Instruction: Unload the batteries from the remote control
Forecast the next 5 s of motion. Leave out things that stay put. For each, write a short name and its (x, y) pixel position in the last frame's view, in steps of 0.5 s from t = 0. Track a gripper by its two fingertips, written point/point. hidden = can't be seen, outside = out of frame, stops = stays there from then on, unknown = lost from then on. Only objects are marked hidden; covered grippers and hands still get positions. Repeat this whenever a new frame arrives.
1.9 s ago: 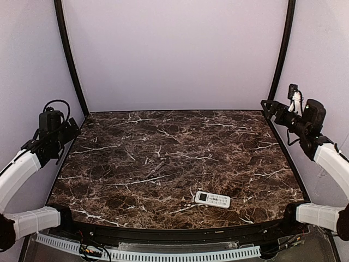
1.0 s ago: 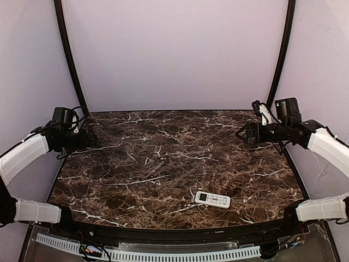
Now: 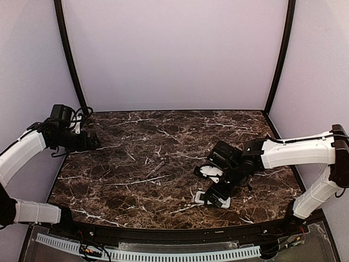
white remote control: (213, 200) (213, 200) (213, 200) (211, 197) (205, 191) (193, 177) (183, 156) (180, 152) (180, 150) (178, 150) (179, 145)
robot's left gripper: (82, 146)/(100, 144) (82, 147)/(100, 145) (82, 147)/(100, 145) (82, 147)/(100, 145) (82, 148)/(100, 146) (99, 149)/(113, 146) (127, 146)/(137, 143) (158, 146)/(167, 143) (173, 139)/(175, 139) (170, 141)/(172, 140) (168, 137)/(171, 135)
robot's right gripper: (206, 205)/(218, 188) (210, 209)/(221, 192) (213, 209)/(223, 194) (215, 207)/(221, 196) (208, 202)/(214, 193) (194, 186)/(201, 177) (181, 166)/(189, 158) (177, 163)/(186, 155) (178, 160)/(187, 153) (174, 158)/(189, 144) (177, 159)/(193, 144)

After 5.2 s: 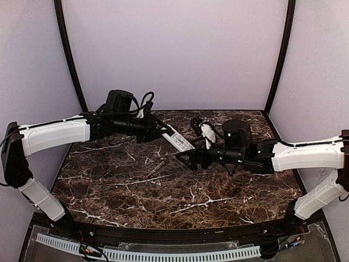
white remote control: (179, 141) (178, 138) (177, 138) (176, 141) (178, 130) (178, 123) (177, 125) (176, 128) (174, 130) (172, 128) (171, 129)
robot's left gripper: (168, 133)/(170, 130) (166, 131)/(168, 128) (166, 131)/(168, 128) (162, 134)/(169, 123) (153, 123)/(162, 116) (161, 119)/(163, 123) (166, 116)/(164, 123) (168, 118)/(165, 123) (167, 121)/(165, 124) (166, 121)/(165, 124) (165, 121)/(165, 121)
robot's right gripper: (177, 155)/(190, 143) (178, 150)/(187, 142) (178, 149)/(186, 142) (178, 150)/(185, 144) (187, 137)/(191, 137) (189, 126)/(186, 131) (189, 129)/(184, 136) (188, 132)/(183, 140) (186, 132)/(181, 141) (185, 123)/(178, 140) (191, 114)/(187, 120)

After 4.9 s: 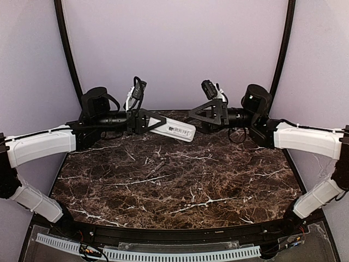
white remote control: (172, 128) (171, 129) (171, 128) (171, 132) (169, 137) (161, 140) (153, 142) (144, 145) (141, 151) (154, 145) (165, 136)
robot's left gripper: (166, 121)/(166, 121) (164, 121)/(163, 120) (165, 121)/(165, 120) (163, 128)/(163, 127) (160, 134)/(159, 134) (160, 139)/(160, 139) (157, 142)/(158, 142) (138, 143)/(140, 143) (135, 151)/(137, 151) (149, 145)/(150, 143) (161, 136)/(163, 135)
robot's right gripper: (189, 115)/(184, 123) (187, 130)/(188, 129) (182, 134)/(182, 133) (181, 138)/(181, 138) (180, 142)/(180, 142) (178, 144)/(178, 144) (175, 139)/(177, 137) (178, 142)/(182, 137) (172, 137)/(178, 135) (167, 132)/(178, 133) (170, 129)/(182, 131)

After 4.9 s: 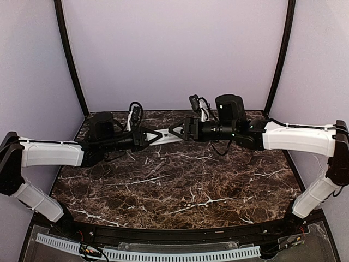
white remote control: (165, 136) (168, 134) (170, 135) stops
robot's left gripper: (160, 137)/(161, 136) (164, 135)/(165, 133) (165, 137)/(166, 135) (166, 135)/(167, 134) stops
robot's right gripper: (169, 130)/(181, 132) (173, 127)/(186, 129) (175, 130)/(188, 131) (175, 130)/(188, 131) (174, 130)/(187, 131) (173, 130)/(186, 131) (170, 132)/(184, 133) (169, 131)/(179, 135) (176, 132)/(189, 134) (175, 131)/(188, 132) (171, 132)/(186, 132)

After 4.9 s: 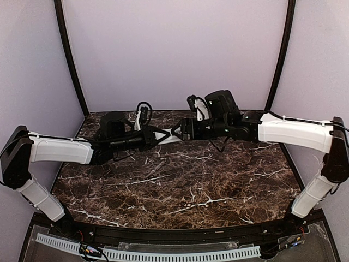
robot's left gripper: (168, 136)/(170, 135) (166, 139)/(168, 137) (164, 140)/(167, 138) (164, 141)/(166, 139) (164, 141)/(166, 140) (164, 142)/(166, 140) (165, 140)/(167, 138) (165, 140)/(167, 138) (165, 139)/(167, 137) stops
robot's right gripper: (172, 132)/(187, 132) (168, 137)/(183, 136) (167, 137)/(181, 137) (168, 135)/(180, 138) (170, 135)/(180, 138) (172, 135)/(180, 139) (175, 132)/(181, 135) (176, 132)/(182, 135) (179, 131)/(182, 134) (180, 129)/(182, 132) (181, 129)/(183, 132)

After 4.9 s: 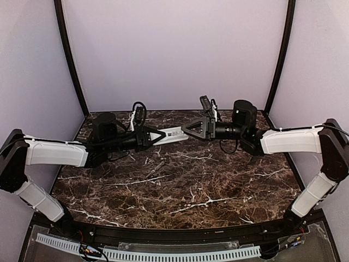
white remote control: (169, 135) (170, 135) (171, 135) (171, 135) (171, 136) (172, 137) (172, 138) (171, 141) (170, 143) (173, 142) (174, 142)
robot's left gripper: (165, 137)/(166, 135) (165, 136)/(166, 135) (167, 136)/(168, 135) (167, 138)/(168, 136) (167, 138)/(168, 137) (167, 139)/(168, 137) (167, 139)/(168, 138) (167, 143)/(168, 142) (167, 145)/(168, 144) (171, 141)/(173, 141) (171, 142)/(173, 142)
robot's right gripper: (181, 129)/(183, 132) (182, 128)/(184, 132) (183, 126)/(185, 131) (183, 127)/(185, 133) (183, 128)/(185, 134) (183, 128)/(186, 134) (183, 126)/(186, 135) (182, 129)/(186, 140) (181, 132)/(186, 144) (174, 141)/(177, 152) (174, 143)/(177, 153)

